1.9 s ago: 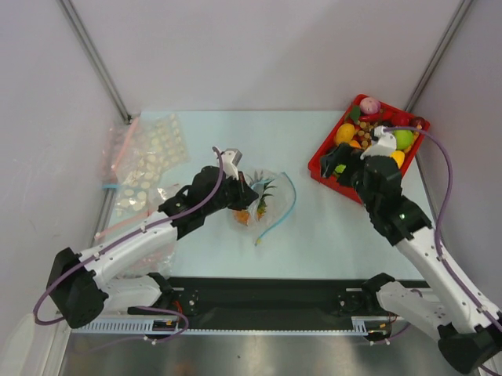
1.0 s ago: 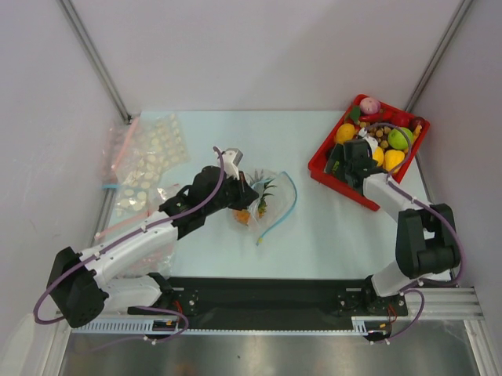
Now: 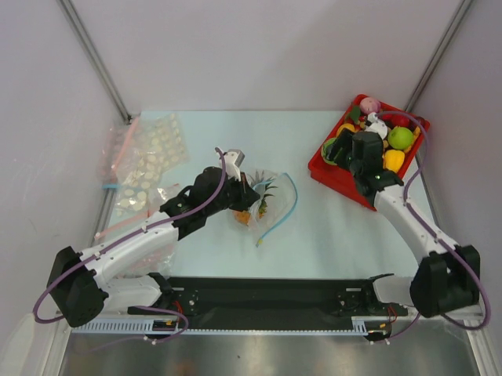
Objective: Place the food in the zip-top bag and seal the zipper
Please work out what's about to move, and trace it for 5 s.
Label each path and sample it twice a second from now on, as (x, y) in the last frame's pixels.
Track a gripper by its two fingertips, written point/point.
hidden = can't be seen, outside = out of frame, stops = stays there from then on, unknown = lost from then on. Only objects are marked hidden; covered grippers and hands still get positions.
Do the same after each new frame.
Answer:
clear zip-top bag with blue zipper: (264, 204) (264, 201) (254, 201) (255, 203) (256, 206) (250, 207) (266, 208) (255, 207) (264, 208) stops
toy pineapple: (252, 204) (252, 203) (247, 204) (248, 203) (246, 204) (239, 204) (265, 206) (237, 208) (254, 206) stops
green toy watermelon: (334, 151) (305, 173) (275, 189) (257, 210) (255, 220) (248, 220) (264, 224) (247, 225) (258, 227) stops
robot's left gripper: (259, 196)/(259, 196) (255, 193)/(255, 193) (249, 189)/(249, 189) (252, 188)/(252, 188) (248, 189)/(248, 189) (236, 185)/(236, 185) (247, 189)/(247, 189) (246, 188)/(246, 188) (247, 190)/(247, 190) (244, 187)/(244, 187) (244, 188)/(244, 188)
robot's right gripper: (330, 148)/(347, 157) (303, 178)/(319, 175) (274, 199)/(288, 186) (249, 217)/(267, 198) (261, 201)/(282, 185) (265, 196)/(280, 189) (279, 191)/(279, 191) (291, 185)/(291, 185) (288, 184)/(307, 179) (328, 164)/(350, 169) (333, 154)/(354, 168)

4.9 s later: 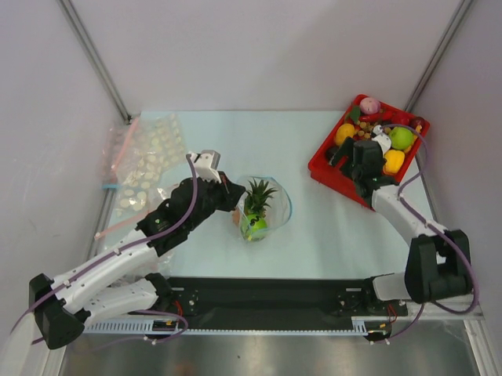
dark purple round fruit: (333, 154) (334, 154) (331, 154) (320, 154) (293, 175) (267, 200) (264, 210) stops
yellow-orange toy mango: (344, 135) (344, 135) (343, 137) (340, 143) (340, 154) (338, 164) (330, 168) stops
robot's right gripper: (334, 157)/(356, 170) (329, 142)/(346, 158) (330, 147)/(340, 158) (325, 136)/(338, 143) (271, 199)/(283, 186) (259, 207)/(272, 193) (250, 210)/(271, 189) (287, 177)/(315, 169) (338, 161)/(361, 175) (333, 154)/(356, 167) (324, 161)/(347, 169)

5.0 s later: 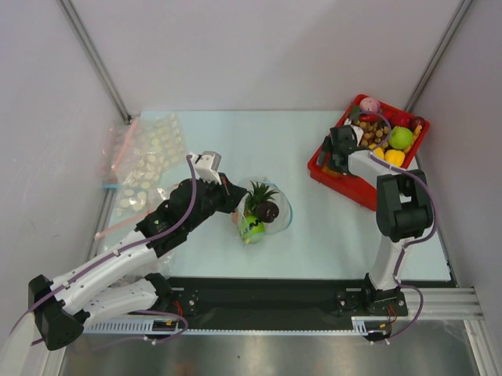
clear zip-top bag with blue zipper: (263, 208) (263, 208) (263, 208) (263, 208) (261, 210) (260, 209) (235, 206) (232, 206) (239, 206) (277, 209) (279, 210)
toy pineapple: (252, 207) (252, 207) (252, 207) (252, 207) (251, 208) (250, 207) (222, 202) (220, 201) (230, 202) (289, 211) (271, 217)
green toy watermelon: (253, 230) (253, 230) (253, 230) (253, 230) (251, 231) (250, 230) (223, 224) (224, 224) (231, 224) (280, 233) (283, 236)
dark purple round fruit: (267, 211) (267, 211) (267, 212) (267, 213) (267, 215) (266, 213) (241, 206) (240, 204) (245, 205) (285, 214) (283, 212)
yellow-orange toy mango: (333, 169) (337, 169) (337, 163) (303, 188) (259, 211) (254, 220) (234, 216) (234, 214) (238, 216) (269, 220) (283, 220)
robot's left gripper: (245, 189)/(245, 189) (245, 189)/(245, 189) (245, 189)/(245, 189) (246, 190)/(246, 190) (247, 191)/(247, 191) (245, 190)/(245, 190) (222, 185)/(222, 185) (217, 184)/(217, 184) (220, 185)/(220, 185) (261, 201)/(261, 201) (274, 209)/(275, 209)
robot's right gripper: (324, 163)/(347, 171) (332, 165)/(348, 172) (334, 146)/(351, 154) (287, 182)/(303, 172) (243, 215)/(257, 198) (248, 204)/(270, 186) (257, 194)/(279, 183) (253, 206)/(272, 199) (260, 205)/(260, 205) (274, 195)/(274, 195) (289, 188)/(289, 188)

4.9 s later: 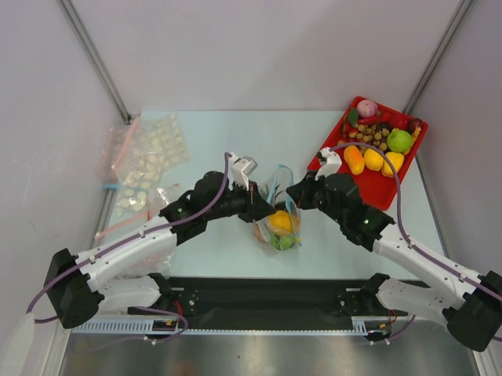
clear zip-top bag with blue zipper: (278, 211) (285, 201) (289, 196) (292, 200) (296, 200) (296, 198) (296, 199) (290, 203) stops
toy pineapple: (271, 220) (277, 198) (287, 193) (291, 201) (293, 204) (293, 204) (293, 206) (293, 217) (292, 215) (290, 211) (289, 209)
green toy watermelon: (283, 238) (278, 219) (283, 219) (285, 225) (287, 224) (287, 223) (286, 223) (278, 223) (277, 223) (281, 225) (282, 226)
dark purple round fruit: (282, 213) (294, 205) (297, 204) (299, 208) (301, 207) (302, 206) (302, 206) (299, 208) stops
yellow-orange toy mango: (282, 222) (288, 211) (285, 209) (288, 215) (289, 208) (289, 206) (288, 205) (282, 198) stops
robot's left gripper: (274, 210)/(275, 210) (293, 185)/(293, 185) (288, 181)/(288, 181) (285, 193)/(296, 196) (270, 191)/(291, 202) (264, 220)/(281, 244) (278, 227)/(290, 244) (275, 219)/(275, 219) (260, 209)/(266, 214) (264, 212)/(275, 225) (271, 219)/(281, 234)
robot's right gripper: (288, 189)/(288, 189) (292, 187)/(292, 187) (295, 183)/(295, 183) (296, 186)/(296, 186) (302, 183)/(302, 183) stops

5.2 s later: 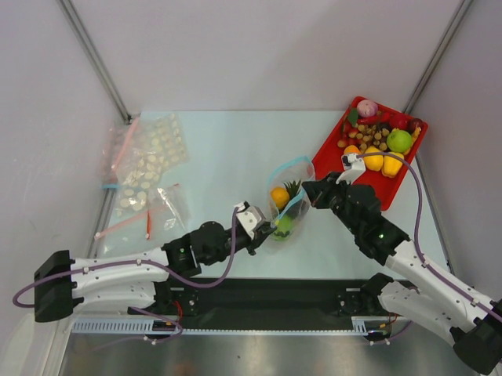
clear zip-top bag with blue zipper: (289, 200) (287, 205) (287, 210) (288, 216) (288, 219) (288, 221) (287, 223) (286, 227) (286, 230) (285, 231) (283, 234)
toy pineapple: (289, 209) (292, 221) (287, 228) (284, 232) (283, 234) (283, 234) (283, 236) (282, 239) (281, 241) (279, 243) (276, 244)
green toy watermelon: (282, 226) (273, 225) (270, 230) (269, 235) (268, 238) (268, 238) (268, 239) (267, 239) (266, 241) (265, 243) (261, 243)
dark purple round fruit: (296, 208) (296, 212) (294, 218) (292, 225) (292, 230) (292, 232) (292, 234) (290, 237) (289, 239) (288, 241) (285, 243)
yellow-orange toy mango: (280, 197) (281, 195) (284, 200) (286, 205) (287, 209) (287, 212) (287, 215) (287, 219) (286, 220) stops
robot's left gripper: (275, 224)/(276, 227) (261, 212)/(261, 212) (264, 218)/(264, 218) (264, 223)/(264, 223) (265, 227)/(265, 227) (266, 228)/(266, 228) (266, 229)/(266, 229) (260, 220)/(270, 243) (268, 231)/(269, 236) (267, 233)/(267, 233) (263, 231)/(263, 231)
robot's right gripper: (304, 183)/(304, 183) (306, 184)/(310, 183) (293, 195)/(305, 183) (273, 229)/(275, 206) (268, 228)/(268, 215) (266, 233)/(265, 222) (264, 228)/(264, 228) stops

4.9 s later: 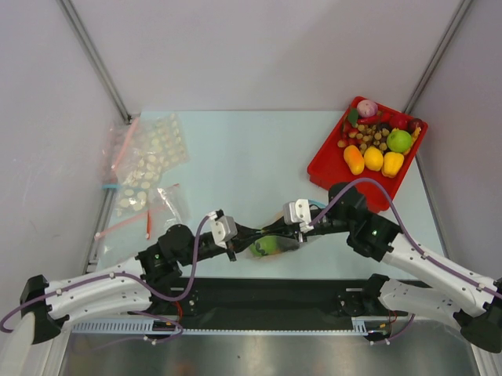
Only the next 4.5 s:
clear zip-top bag with blue zipper: (285, 233) (276, 238) (253, 237) (234, 225) (240, 224) (266, 205) (309, 182) (316, 179) stops
toy pineapple: (278, 244) (268, 248) (250, 252) (234, 239) (242, 238) (264, 224) (303, 201) (309, 197) stops
green toy watermelon: (264, 244) (251, 238) (227, 228) (210, 221) (218, 220) (246, 199) (290, 176) (298, 172) stops
dark purple round fruit: (287, 242) (273, 245) (248, 240) (229, 229) (236, 227) (262, 205) (304, 181) (313, 175) stops
yellow-orange toy mango: (285, 222) (279, 225) (263, 226) (245, 215) (251, 213) (280, 197) (324, 177) (333, 174) stops
robot's left gripper: (265, 232)/(265, 232) (250, 221)/(250, 221) (217, 203)/(217, 203) (193, 199)/(193, 199) (196, 199)/(197, 199) (201, 197)/(229, 199) (203, 195)/(230, 198) (204, 197)/(232, 202) stops
robot's right gripper: (264, 231)/(264, 231) (264, 227)/(264, 227) (265, 221)/(265, 221) (271, 219)/(271, 219) (278, 213)/(278, 213) (311, 187)/(311, 187) (352, 172)/(359, 174) (367, 162)/(389, 179) (371, 163)/(392, 181) (367, 167)/(389, 182)

